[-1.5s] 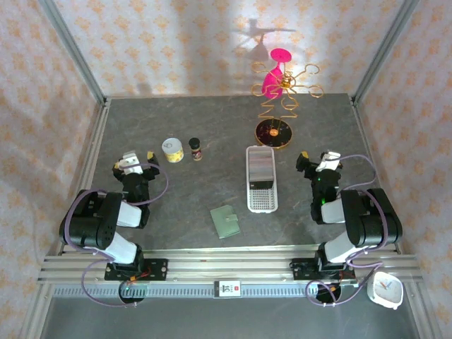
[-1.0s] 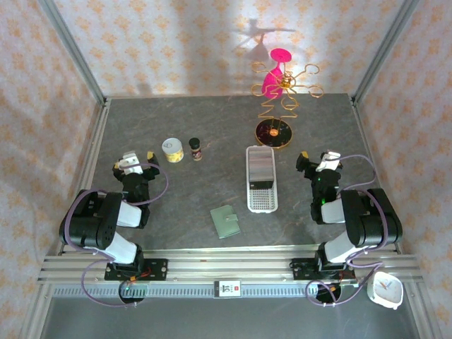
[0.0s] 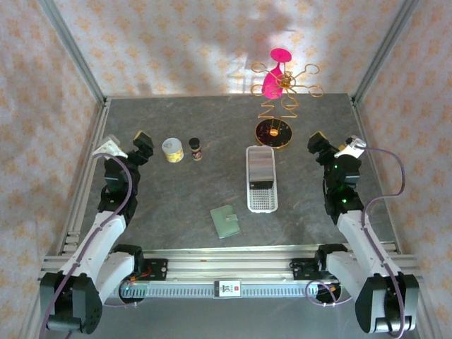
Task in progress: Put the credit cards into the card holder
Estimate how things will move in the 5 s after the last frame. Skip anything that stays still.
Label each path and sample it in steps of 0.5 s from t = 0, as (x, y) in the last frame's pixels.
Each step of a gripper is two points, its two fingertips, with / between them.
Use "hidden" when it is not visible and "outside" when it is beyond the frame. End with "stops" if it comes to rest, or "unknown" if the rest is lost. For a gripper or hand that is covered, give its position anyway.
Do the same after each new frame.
green card holder: (225, 221) (225, 221) (225, 221) (226, 221) (226, 221) (227, 222) (226, 221) (227, 219) (226, 211) (225, 203) (225, 197)
robot's left gripper: (119, 147)/(140, 133) (175, 187)/(191, 178) (196, 212)/(207, 206) (204, 219)/(214, 215) (211, 221)/(218, 217) (214, 220)/(221, 216) (212, 222)/(219, 218) (221, 220)/(223, 218) (222, 202)/(222, 202) (222, 197)/(222, 197) (218, 195)/(218, 195)
robot's right gripper: (320, 134)/(340, 146) (267, 157)/(281, 162) (228, 204)/(228, 204) (235, 212)/(235, 212) (236, 212)/(236, 212) (236, 212)/(236, 212) (236, 212)/(236, 212) (237, 212)/(237, 212) (228, 195)/(234, 195) (225, 193)/(232, 193) (224, 194)/(231, 194)

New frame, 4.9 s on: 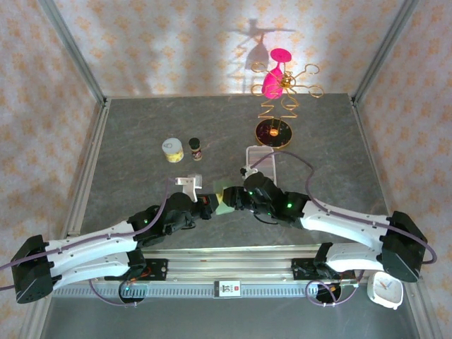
green card holder: (225, 197) (225, 197) (225, 196) (224, 197) (221, 203) (219, 210) (217, 213) (217, 210) (216, 210) stops
robot's left gripper: (219, 195)/(219, 195) (213, 195)/(213, 195) (212, 192)/(213, 192) (219, 194)/(219, 194) (219, 197)/(219, 197) (217, 207)/(220, 207) (198, 210)/(213, 206) (198, 204)/(214, 200) (204, 201)/(218, 199) (198, 202)/(207, 200) (184, 210)/(196, 206)
robot's right gripper: (224, 194)/(232, 194) (229, 193)/(235, 194) (237, 186)/(249, 188) (236, 190)/(244, 191) (239, 195)/(241, 195) (237, 204)/(237, 204) (231, 206)/(231, 206) (230, 206)/(230, 206) (229, 206)/(230, 206) (232, 206)/(232, 206) (236, 206)/(236, 206)

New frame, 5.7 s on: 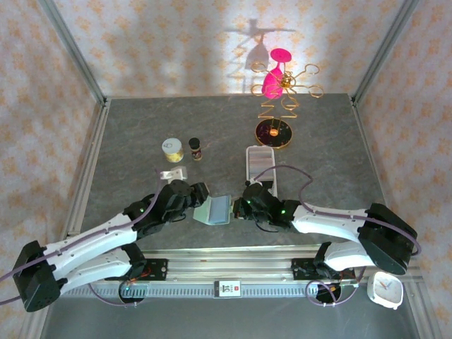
robot's left gripper: (194, 190)/(204, 187) (209, 204)/(220, 201) (210, 210)/(222, 207) (210, 210)/(220, 208) (208, 211)/(216, 209) (202, 209)/(209, 207) (198, 211)/(205, 210) (196, 212)/(202, 210) (192, 208)/(199, 206) (188, 202)/(192, 201) (193, 203)/(194, 202)
robot's right gripper: (235, 206)/(235, 206) (235, 205)/(235, 205) (235, 205)/(235, 205) (235, 205)/(235, 205) (237, 205)/(237, 205) (239, 206)/(239, 206) (234, 200)/(241, 202) (226, 201)/(228, 201) (209, 203)/(209, 203) (205, 206)/(205, 206) (202, 205)/(202, 205)

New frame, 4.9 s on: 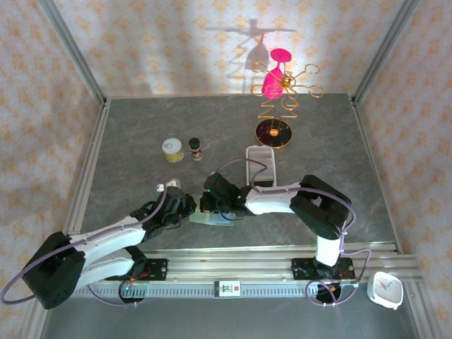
robot's right gripper: (202, 205)/(202, 205) (201, 206)/(201, 206) (201, 206)/(201, 206) (205, 184)/(208, 185) (230, 179)/(248, 158) (265, 190)/(270, 164) (261, 191)/(261, 166) (259, 182)/(259, 167) (260, 181)/(260, 177) stops

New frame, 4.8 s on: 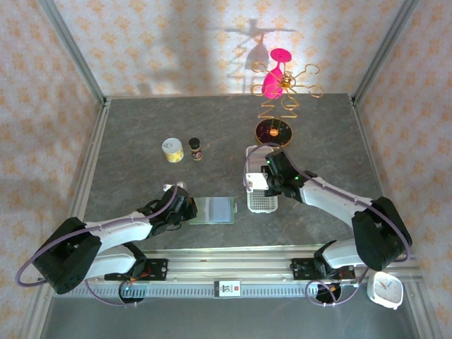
black credit card: hidden (261, 184) (234, 170) (229, 178) (238, 188) (259, 195) (263, 194) (262, 197) stops
robot's right gripper: (261, 179)/(261, 178) (261, 180)/(261, 180) (241, 167)/(241, 167) (222, 198)/(223, 198) (252, 168)/(252, 168) (266, 193)/(266, 193) (274, 194)/(274, 194) (273, 194)/(279, 194) (266, 193)/(284, 193) (261, 187)/(278, 167) (268, 188)/(272, 165)

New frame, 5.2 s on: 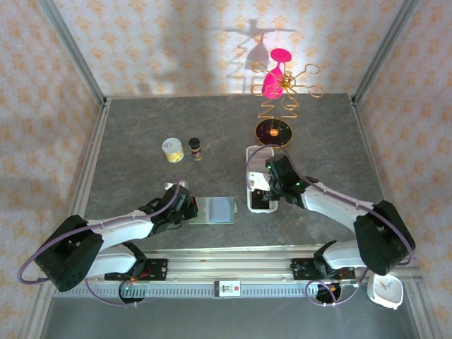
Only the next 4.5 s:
black credit card: hidden hidden hidden hidden hidden (254, 174) (242, 178) (226, 194) (217, 202) (214, 205)
robot's right gripper: (265, 189)/(267, 167) (260, 183)/(260, 167) (260, 180)/(261, 172) (261, 179)/(261, 177) (264, 181)/(264, 180) (262, 184)/(262, 184) (244, 174)/(244, 174) (226, 193)/(226, 194) (218, 201)/(218, 201) (215, 205)/(215, 205)

